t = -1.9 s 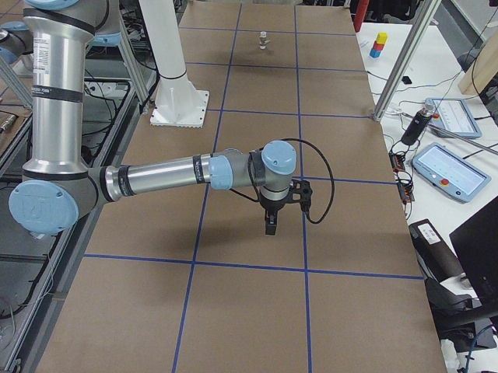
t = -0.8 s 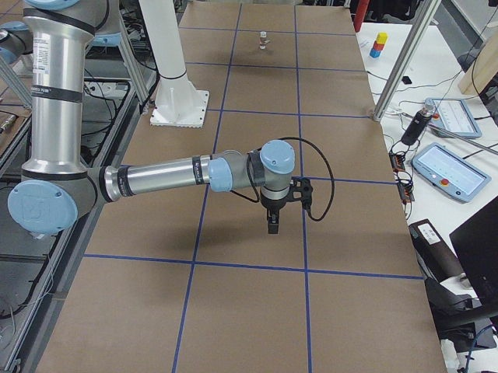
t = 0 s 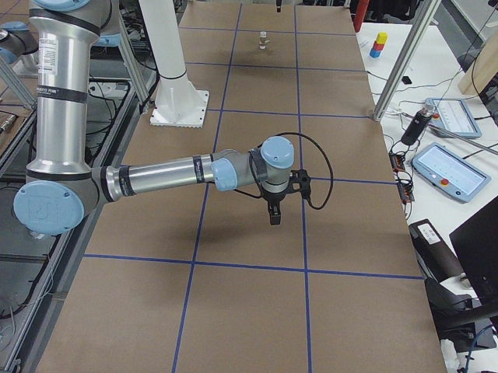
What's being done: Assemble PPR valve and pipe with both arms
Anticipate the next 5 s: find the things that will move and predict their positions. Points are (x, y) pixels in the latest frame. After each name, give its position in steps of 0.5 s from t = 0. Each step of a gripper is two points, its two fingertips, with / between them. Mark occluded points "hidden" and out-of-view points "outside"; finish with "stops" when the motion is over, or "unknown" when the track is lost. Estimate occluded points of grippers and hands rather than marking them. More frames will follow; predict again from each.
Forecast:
white PPR valve: (263, 40) (263, 40) (263, 40) (263, 40) (263, 40) (263, 40) (263, 40) (263, 40) (263, 42) (266, 50) (268, 64)
robot's left gripper: (280, 9)/(279, 16) (275, 22)/(272, 29) (268, 26)/(266, 32) (266, 27)/(264, 34) (265, 29)/(263, 36) (265, 30)/(262, 37) (265, 31)/(263, 37) (265, 32)/(263, 37) (265, 34)/(263, 37) (270, 36)/(269, 39) (266, 61)/(267, 64)

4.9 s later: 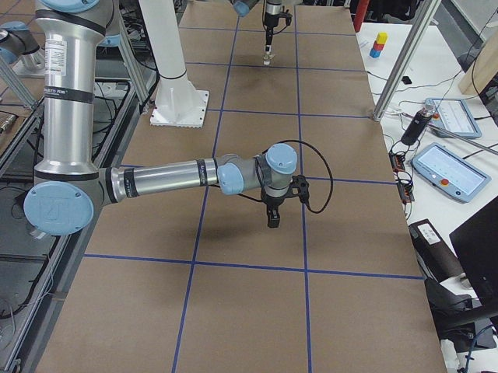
white PPR valve: (268, 56) (271, 88) (274, 95) (277, 100) (281, 105) stops
robot's left gripper: (267, 53)/(267, 56) (271, 82)/(272, 86) (278, 95)/(279, 100) (281, 98)/(282, 102) (281, 98)/(282, 102) (281, 98)/(282, 103) (281, 99)/(282, 103) (281, 99)/(282, 103) (281, 99)/(282, 103) (282, 98)/(283, 103) (282, 94)/(283, 101)

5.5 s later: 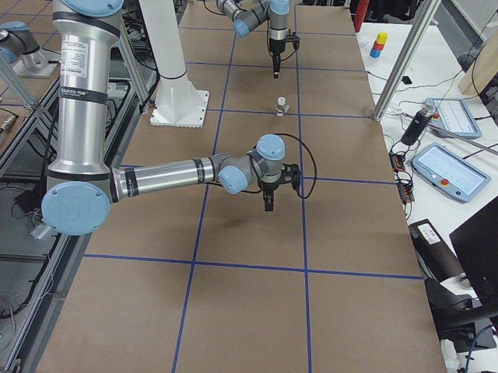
short metal pipe fitting: hidden hidden (219, 177) (219, 177) (219, 177) (219, 177) (219, 177) (219, 177) (224, 172) (250, 139) (274, 108)
robot's left gripper: (276, 74)/(277, 80) (276, 65)/(276, 70) (278, 59)/(278, 64) (279, 56)/(279, 62) (279, 56)/(278, 62) (278, 56)/(278, 62) (278, 56)/(278, 62) (278, 56)/(278, 62) (278, 56)/(278, 61) (278, 51)/(278, 56) (281, 42)/(280, 48)
robot's right gripper: (267, 189)/(269, 210) (253, 170)/(254, 189) (236, 156)/(234, 175) (227, 158)/(223, 175) (224, 162)/(221, 177) (223, 165)/(219, 180) (222, 167)/(218, 179) (220, 172)/(219, 177) (225, 167)/(224, 172) (256, 132)/(254, 136) (279, 99)/(277, 102)

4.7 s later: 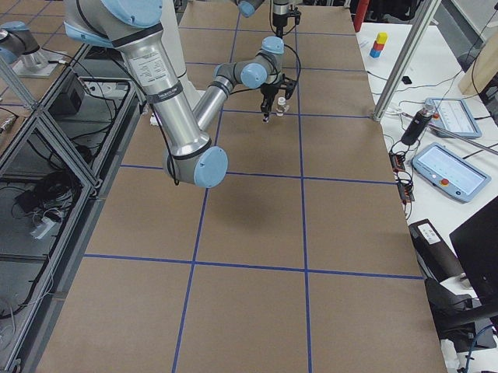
short metal pipe fitting: (266, 117) (280, 101) (285, 95) stops
robot's right gripper: (268, 113)/(266, 117) (286, 91)/(284, 95) (289, 90)/(287, 93) (287, 90)/(286, 94) (286, 90)/(284, 93) (285, 91)/(283, 94) (284, 91)/(282, 94) stops

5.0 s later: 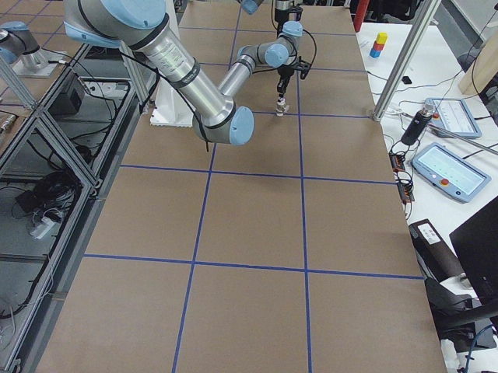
robot's left gripper: (281, 41)/(280, 47) (281, 41)/(280, 47) (282, 39)/(281, 45) (285, 25)/(283, 31) (286, 4)/(283, 9) outside outside outside stops
robot's right gripper: (282, 94)/(280, 97) (284, 90)/(279, 99) (284, 90)/(278, 102) (282, 114)/(277, 129) (281, 159)/(280, 178) (272, 201)/(274, 225) stops

